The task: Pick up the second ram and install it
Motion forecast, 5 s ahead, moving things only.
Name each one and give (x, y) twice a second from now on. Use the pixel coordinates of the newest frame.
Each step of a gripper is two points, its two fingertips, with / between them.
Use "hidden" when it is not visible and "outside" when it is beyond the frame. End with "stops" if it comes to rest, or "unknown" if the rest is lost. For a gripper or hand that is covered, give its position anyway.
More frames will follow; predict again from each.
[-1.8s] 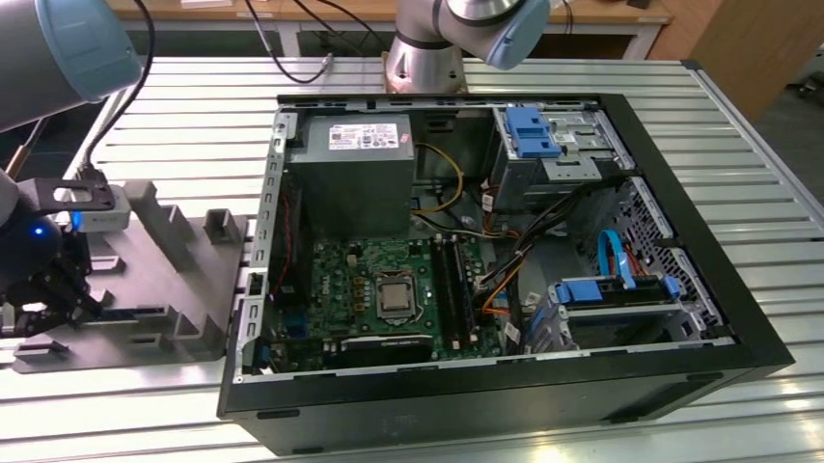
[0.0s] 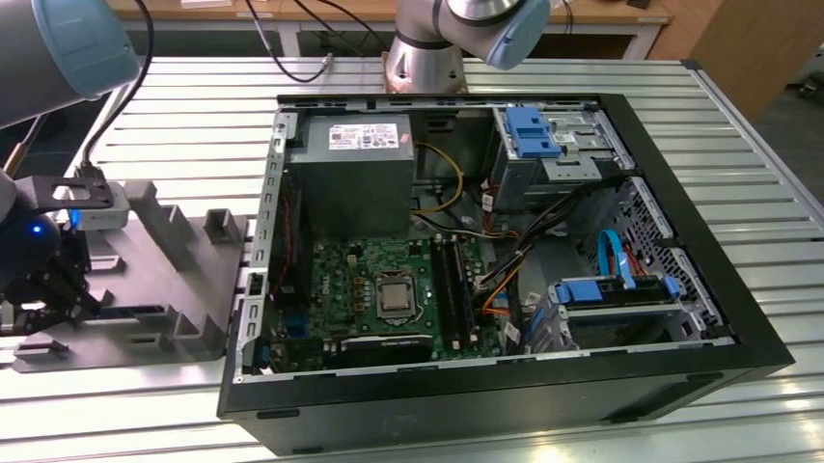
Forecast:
RAM stick: (100, 314) (100, 314) (100, 314) (98, 312) (96, 309) (94, 307) (91, 305) (88, 303) (85, 301) stops
gripper: (118, 299)/(118, 301) (118, 299)/(118, 301) (118, 299)/(118, 301) (116, 298)/(116, 299) (114, 295)/(113, 297) (111, 292)/(110, 294) (108, 289)/(107, 291) (104, 285)/(104, 287) stops

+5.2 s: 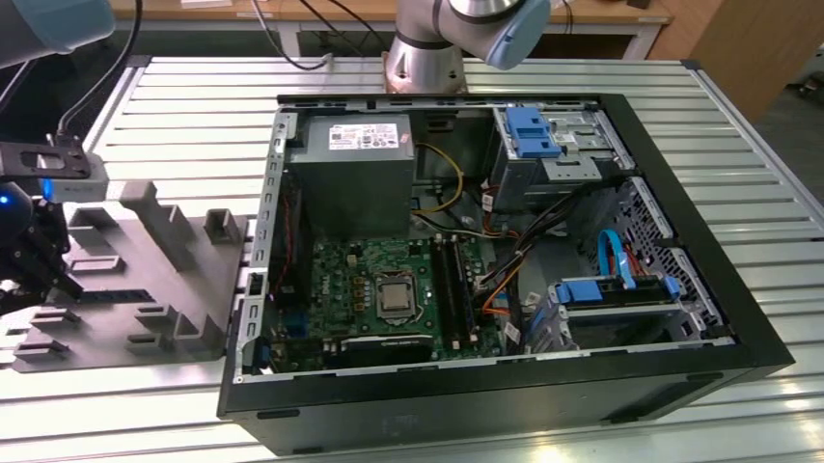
RAM stick: (81, 298) (77, 294) (71, 290) (66, 286) (56, 278) (47, 270) (38, 262) (27, 254) (15, 243) (3, 231) (1, 221)
gripper: (101, 283)/(101, 285) (97, 278)/(96, 280) (93, 275)/(92, 276) (87, 269)/(87, 271) (81, 262)/(80, 264) (72, 254)/(71, 256) (64, 245)/(63, 247) (54, 235)/(53, 237) (43, 224)/(41, 226) (31, 212)/(29, 215) (19, 201)/(18, 203)

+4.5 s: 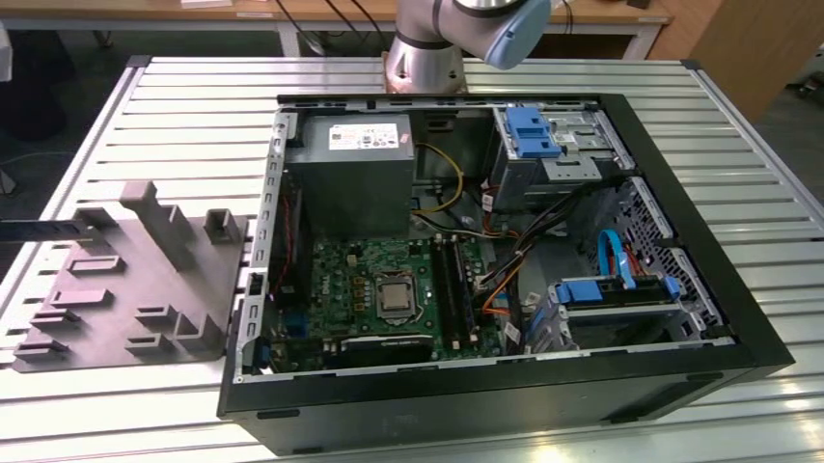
RAM stick: (3, 231) (1, 221) (0, 211) (0, 202) (0, 194) (0, 194) (0, 194) (0, 194) (17, 193) (38, 192) (62, 192)
gripper: (31, 212)/(29, 215) (19, 201)/(18, 203) (9, 190)/(7, 192) outside outside outside (2, 174)/(0, 176) (23, 175)/(21, 177) (49, 175)/(48, 177) (74, 176)/(72, 178) (100, 176)/(99, 178)

